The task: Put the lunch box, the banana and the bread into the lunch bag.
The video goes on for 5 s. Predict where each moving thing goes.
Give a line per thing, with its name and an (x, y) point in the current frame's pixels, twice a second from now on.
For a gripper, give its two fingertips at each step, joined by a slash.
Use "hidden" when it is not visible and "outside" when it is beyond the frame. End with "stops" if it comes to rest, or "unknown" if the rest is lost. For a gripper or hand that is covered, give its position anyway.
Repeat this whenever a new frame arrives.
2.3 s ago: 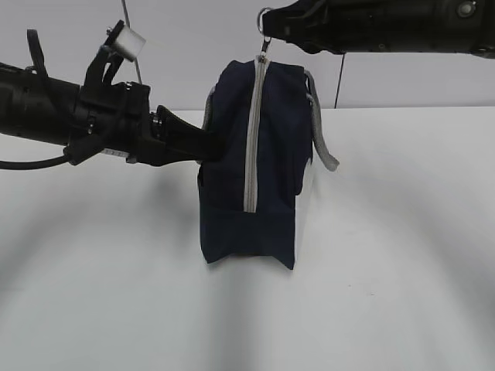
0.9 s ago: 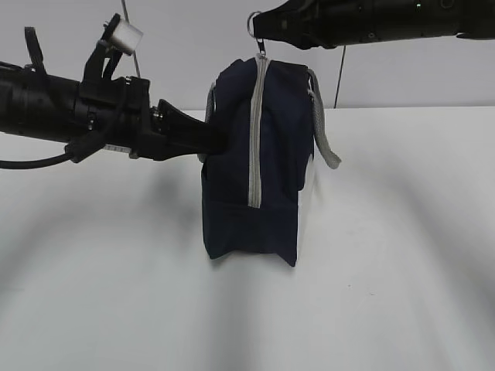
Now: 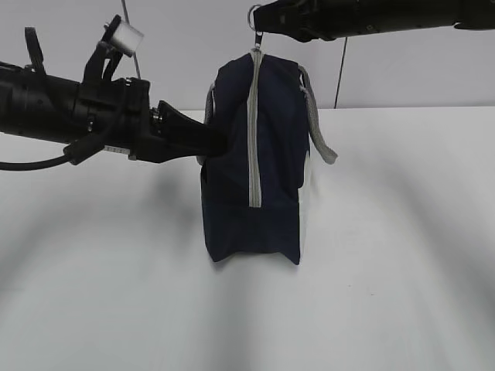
navy and white lunch bag: (257, 156) (255, 158) (255, 162) (256, 162) (258, 162) (260, 163) (260, 167) (257, 174) (253, 172) (247, 168) (245, 170)
robot's left gripper: (226, 144)/(226, 145) (224, 150)/(225, 150) (224, 151)/(224, 151) (225, 151)/(225, 151) (228, 138)/(228, 138) (232, 135)/(232, 135) (230, 146)/(230, 147) (224, 170)/(224, 170) (223, 162)/(224, 163) (193, 96)/(209, 100) (166, 11)/(188, 8)
robot's right gripper: (267, 19)/(267, 19) (265, 19)/(265, 19) (264, 44)/(264, 44) (267, 55)/(267, 55) (286, 51)/(286, 51) (282, 60)/(282, 60) (292, 58)/(292, 58) (286, 68)/(286, 68) (283, 59)/(283, 59) (277, 48)/(277, 48) (278, 47)/(278, 47)

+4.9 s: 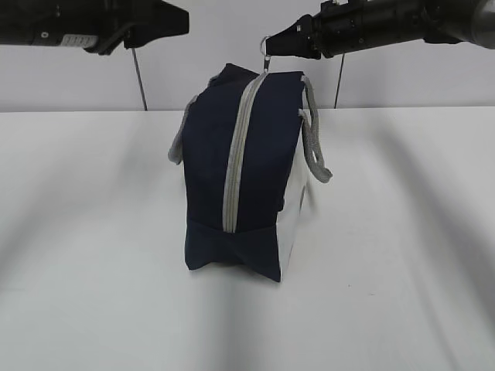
robot's left gripper: (168, 27)/(189, 25) (183, 7)/outside (203, 38)/(222, 29) (206, 54)/(226, 45) (218, 73)/(238, 64) (222, 72)/(239, 65) (231, 78)/(242, 72) (237, 74)/(238, 74) (239, 72)/(239, 72) (240, 69)/(240, 69) (250, 70)/(250, 69)
robot's right gripper: (278, 47)/(278, 47) (277, 48)/(277, 48) (275, 49)/(275, 49) (275, 49)/(275, 49) (275, 49)/(275, 49) (275, 49)/(275, 49) (275, 50)/(275, 50) (274, 50)/(274, 50) (277, 47)/(277, 47) (278, 47)/(278, 47) (278, 57)/(278, 57)

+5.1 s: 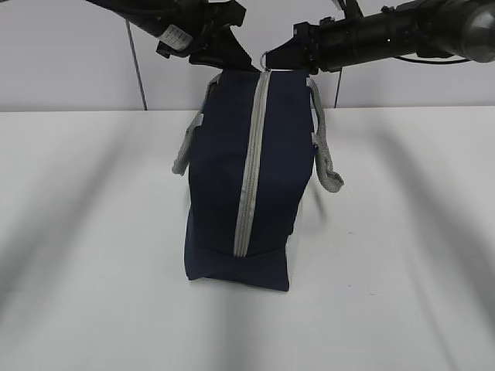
navy and white lunch bag: (248, 176) (245, 178) (242, 179) (240, 180) stops
robot's left gripper: (249, 67)/(250, 67) (248, 67)/(248, 67) (247, 67)/(247, 67) (247, 67)/(247, 67) (247, 68)/(247, 68) (234, 70)/(246, 68) (200, 71)/(225, 67) (139, 34)/(170, 31) (90, 41)/(125, 38) outside/(28, 133) outside
robot's right gripper: (278, 60)/(278, 60) (277, 76)/(277, 76) (277, 88)/(277, 88) (277, 96)/(277, 96) (276, 96)/(277, 96) (272, 75)/(289, 84) (281, 48)/(298, 55) (305, 5)/(326, 12) (317, 19)/(348, 16) (341, 80)/(377, 68) (371, 89)/(410, 74)

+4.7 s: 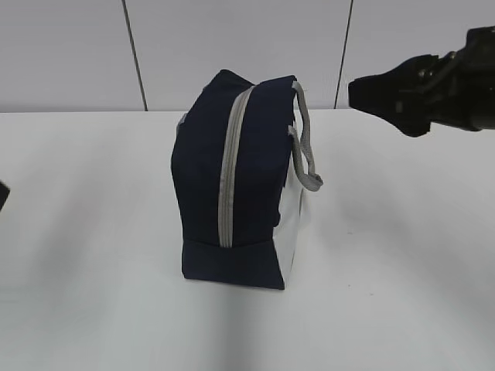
robot's right gripper: (351, 96)/(387, 82) (381, 92)/(421, 75) (397, 137)/(436, 117) (405, 135)/(446, 117) (428, 118)/(472, 104) (422, 119)/(467, 106) (434, 192)/(478, 171) outside outside outside outside

